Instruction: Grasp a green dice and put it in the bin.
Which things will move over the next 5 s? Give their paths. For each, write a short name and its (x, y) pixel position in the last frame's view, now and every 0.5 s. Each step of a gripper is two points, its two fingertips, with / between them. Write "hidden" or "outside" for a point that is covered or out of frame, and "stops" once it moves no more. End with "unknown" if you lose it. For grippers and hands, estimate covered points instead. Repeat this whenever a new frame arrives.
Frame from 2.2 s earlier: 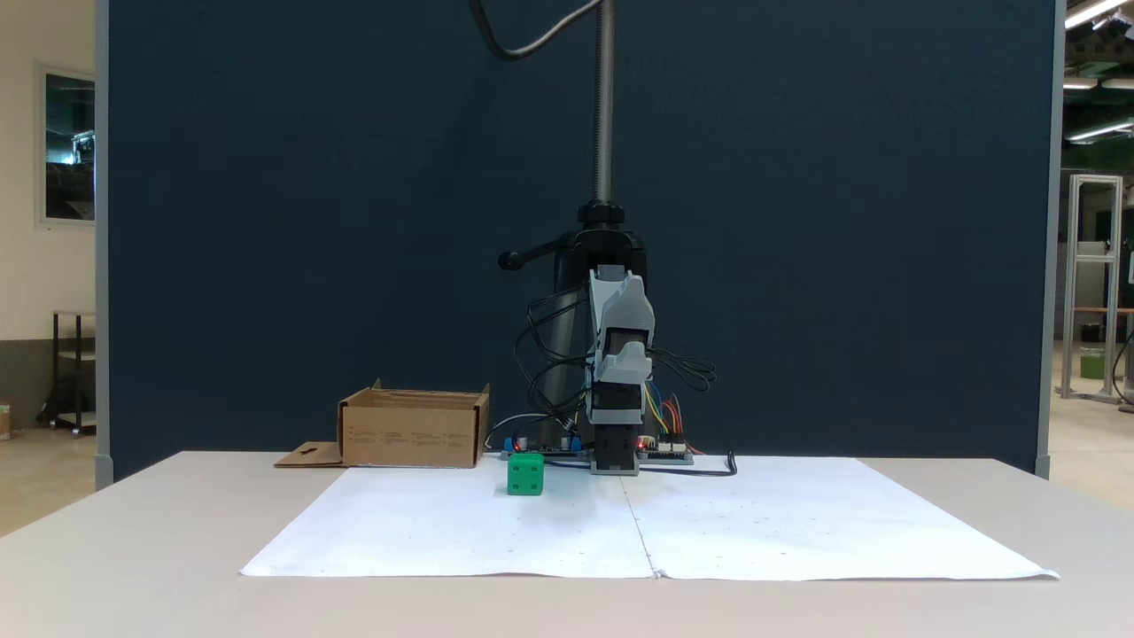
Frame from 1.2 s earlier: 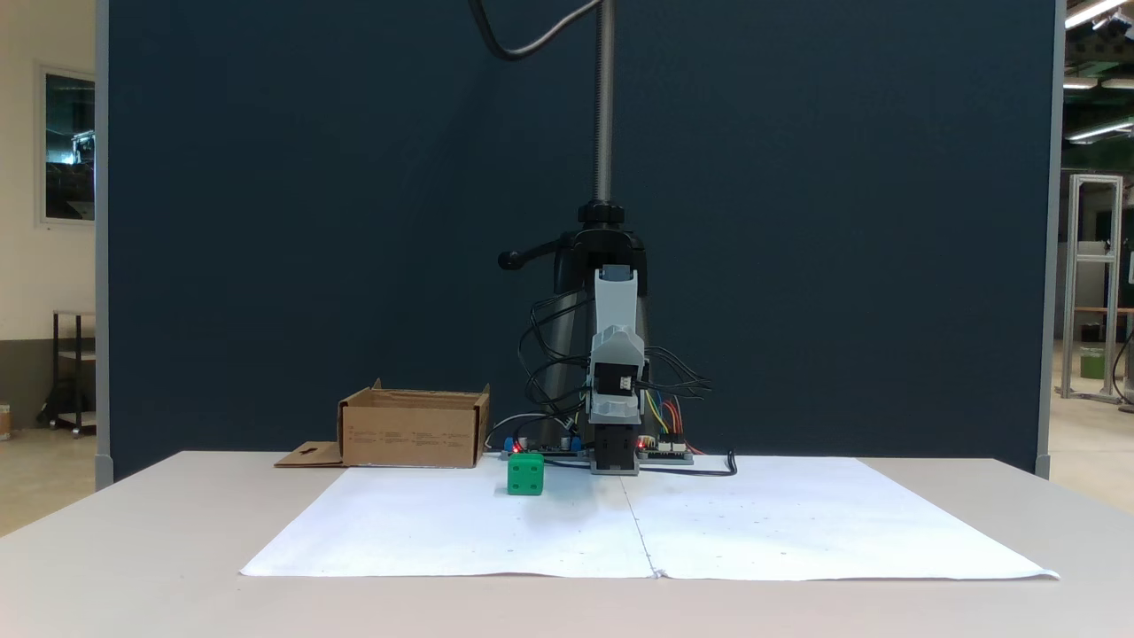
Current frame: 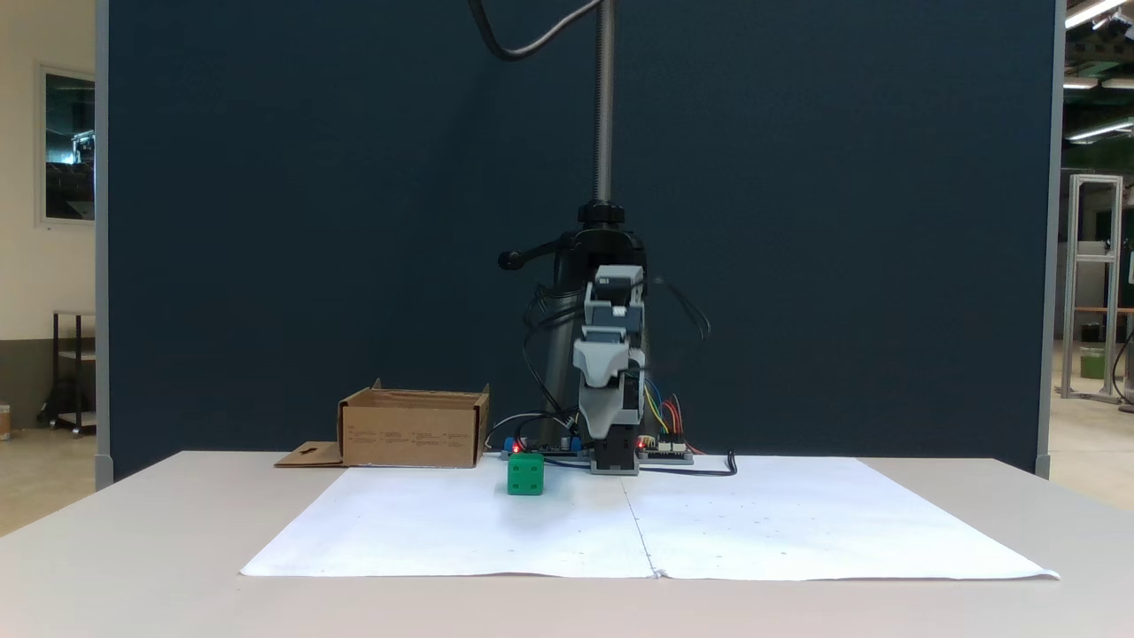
grey robot gripper: (597, 434)/(599, 436) (560, 408)/(565, 409) (537, 387)/(549, 394) (539, 394)/(556, 406) (533, 423)/(546, 429) (531, 443)/(543, 444) (537, 450)/(546, 450) (532, 459)/(542, 459) (523, 470)/(535, 470) (522, 478)/(534, 475) (522, 486)/(533, 480)

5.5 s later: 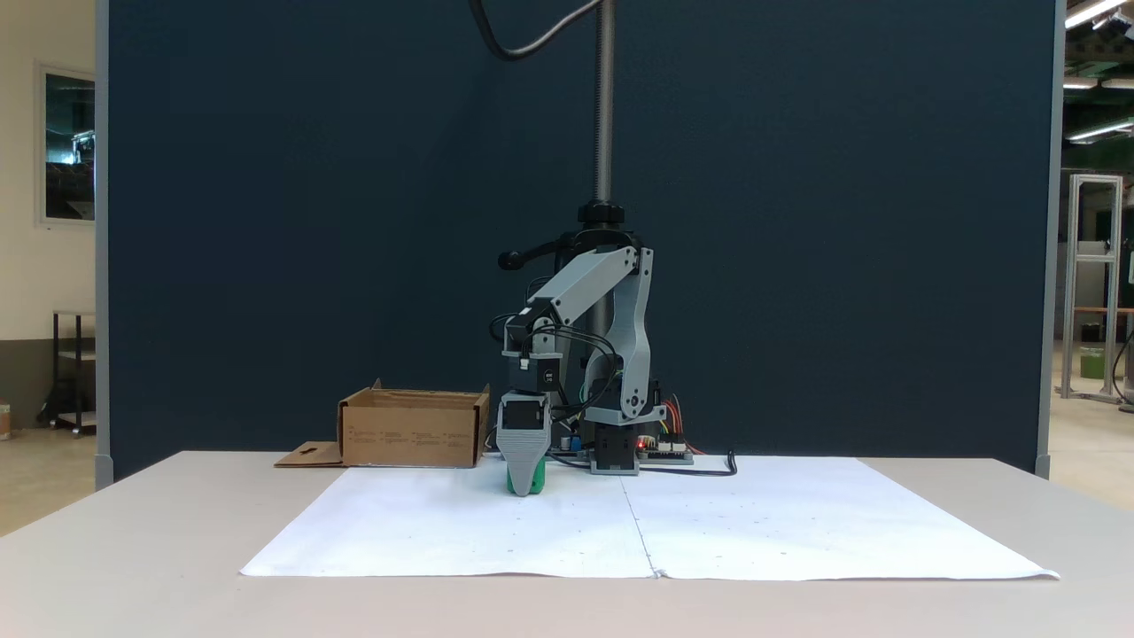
green dice: (524, 473) (494, 446) (446, 375) (407, 338) (403, 351) (413, 365) hidden hidden hidden hidden hidden
grey robot gripper: (521, 494)/(532, 486) (477, 459)/(501, 460) (417, 376)/(454, 396) (379, 336)/(417, 362) (380, 352)/(416, 371) (376, 357)/(415, 380) (356, 323)/(399, 369) (418, 271)/(452, 335) (517, 255)/(539, 332) (593, 375)/(600, 407) (611, 424)/(613, 426)

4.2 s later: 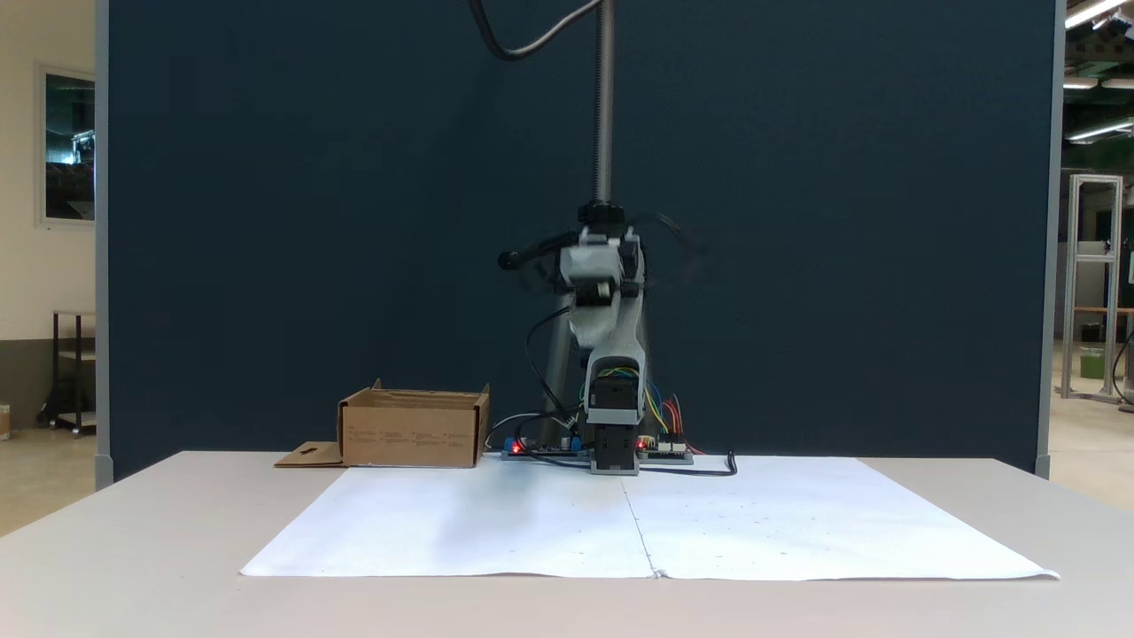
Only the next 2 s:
grey robot gripper: (567, 259)/(583, 340) (610, 452)/(611, 452) (613, 405)/(614, 408) (616, 358)/(616, 365) (618, 321)/(618, 330)

